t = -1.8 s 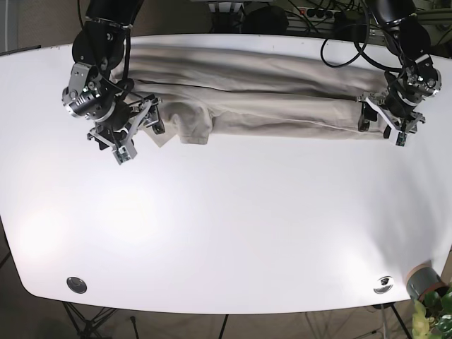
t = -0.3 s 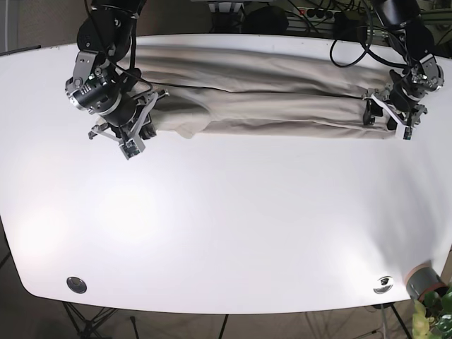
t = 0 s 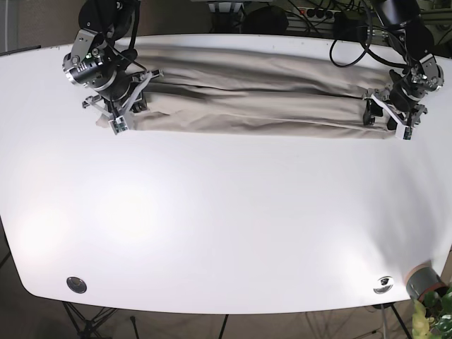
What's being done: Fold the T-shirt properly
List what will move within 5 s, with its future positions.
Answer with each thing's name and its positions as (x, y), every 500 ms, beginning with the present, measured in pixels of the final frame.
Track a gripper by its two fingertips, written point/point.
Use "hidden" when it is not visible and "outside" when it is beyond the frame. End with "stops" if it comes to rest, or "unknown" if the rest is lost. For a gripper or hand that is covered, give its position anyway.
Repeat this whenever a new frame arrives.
beige T-shirt: (244, 92) (241, 90) (241, 90) (241, 90) (242, 93) (247, 107) (247, 129) (250, 133) (251, 133) (251, 133) (243, 134)
robot's left gripper: (388, 128)/(368, 124) (388, 128)/(368, 124) (388, 128)/(367, 124) (388, 127)/(368, 123) (388, 127)/(368, 123) (393, 131)/(372, 128) (392, 148)/(372, 148) (406, 151)/(377, 153) (424, 125)/(399, 133) (412, 119)/(387, 125) (393, 123)/(387, 124)
robot's right gripper: (142, 109)/(140, 109) (112, 91)/(110, 91) (132, 97)/(108, 100) (157, 87)/(131, 95) (158, 78)/(143, 82) (153, 103)/(145, 105) (136, 134)/(128, 135) stops

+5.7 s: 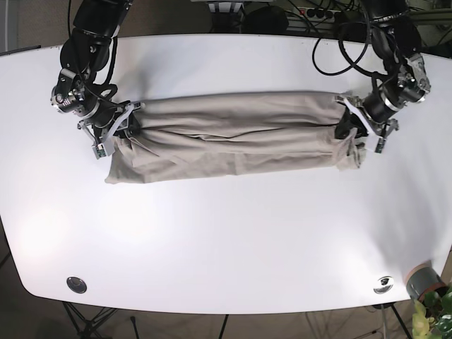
beige T-shirt: (232, 136) (224, 136) (218, 136) (215, 136) (215, 136) (215, 136) (215, 137) (215, 138) (216, 138) (222, 138) (229, 139)
robot's left gripper: (347, 140)/(343, 138) (289, 138)/(285, 136) (268, 145)/(264, 141) (250, 155)/(229, 138) (265, 170)/(243, 152) (311, 172)/(287, 161) (316, 145)/(295, 137) (322, 146)/(302, 138) (326, 143)/(305, 134) (328, 137)/(308, 129) (328, 137)/(307, 128)
robot's right gripper: (136, 132)/(128, 134) (136, 132)/(128, 133) (136, 132)/(128, 133) (136, 132)/(128, 133) (134, 132)/(126, 134) (125, 158)/(98, 161) (113, 157)/(91, 153) (116, 149)/(97, 142) (143, 144)/(121, 141) (149, 148)/(130, 146) (144, 154)/(141, 154)

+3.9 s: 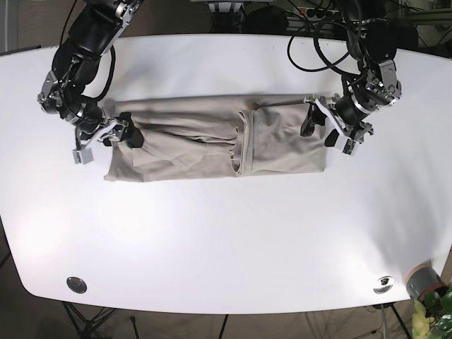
beige T-shirt: (215, 138) (221, 138) (227, 139) (234, 139) (252, 138) (265, 138) (271, 138) (275, 139) stops
robot's left gripper: (327, 145)/(306, 136) (328, 137)/(308, 129) (328, 136)/(307, 128) (327, 136)/(307, 128) (327, 136)/(307, 128) (327, 135)/(307, 127) (327, 135)/(307, 127) (327, 135)/(307, 127) (327, 133)/(307, 125) (327, 134)/(307, 126) (366, 145)/(344, 139)
robot's right gripper: (138, 144)/(117, 141) (150, 148)/(128, 145) (143, 149)/(140, 149) (160, 159)/(157, 161) (224, 150)/(221, 152) (243, 157)/(240, 159) (268, 152)/(265, 155) (299, 144)/(296, 147) (302, 149)/(298, 153) (314, 132)/(295, 149) (306, 123)/(286, 143)

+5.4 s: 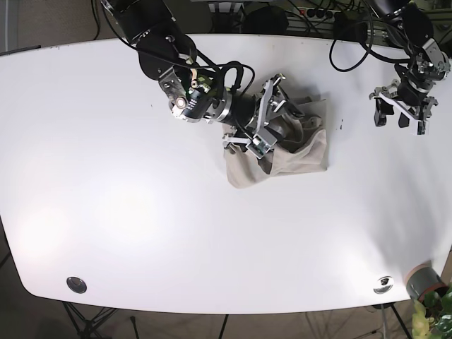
robot's left gripper: (400, 128)/(380, 127) (402, 128)/(382, 126) (402, 127)/(382, 126) (402, 127)/(382, 126) (401, 122)/(381, 121) (388, 123)/(367, 120) (387, 124)/(367, 122) (393, 123)/(373, 121) (393, 117)/(372, 115) stops
robot's right gripper: (298, 120)/(278, 140) (281, 143)/(259, 157) (282, 157)/(273, 163) (301, 175)/(299, 177) (323, 181)/(321, 182) (341, 180)/(316, 198) (334, 141)/(310, 160) (313, 95)/(296, 119) (305, 104)/(292, 123) (300, 108)/(299, 110) (327, 115)/(326, 118)

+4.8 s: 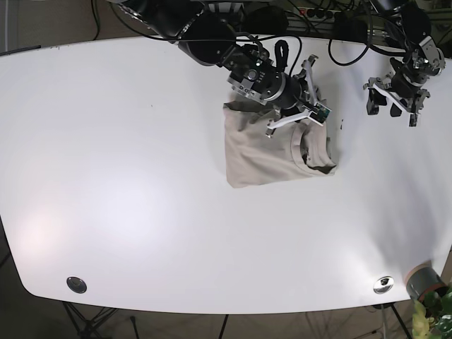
beige T-shirt: (278, 139) (279, 139) (279, 139) (279, 139) (279, 139) (280, 139) (284, 147) (288, 150) (293, 154) (298, 157) (303, 158)
robot's left gripper: (392, 117)/(372, 115) (392, 118)/(372, 115) (394, 127)/(373, 125) (377, 150)/(354, 143) (331, 145)/(309, 133) (332, 119)/(312, 110) (340, 144)/(321, 137) (337, 178)/(319, 172) (350, 204)/(331, 197) (348, 219)/(327, 209) (327, 203)/(292, 195)
robot's right gripper: (315, 113)/(313, 116) (323, 114)/(321, 116) (339, 104)/(325, 121) (288, 165)/(269, 177) (241, 199)/(236, 200) (236, 187)/(232, 188) (224, 180)/(219, 181) (223, 162)/(218, 164) (244, 133)/(240, 135) (275, 119)/(271, 122) (231, 138)/(226, 140)

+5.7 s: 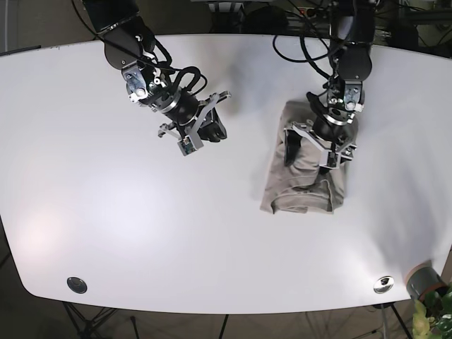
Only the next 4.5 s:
beige T-shirt: (310, 159) (385, 145) (436, 126) (445, 123) stops
robot's left gripper: (324, 157)/(292, 151) (395, 142)/(366, 138) (450, 126)/(425, 125) outside/(434, 158) (384, 179)/(354, 164) (337, 139)/(303, 126) (317, 64)/(281, 55) (313, 5)/(278, 0) outside outside
robot's right gripper: (222, 138)/(217, 141) (216, 142)/(212, 144) (223, 136)/(218, 139) (220, 127)/(216, 129) (166, 127)/(161, 128) (140, 92)/(135, 93) (141, 50)/(136, 51) (139, 3)/(134, 4) outside outside

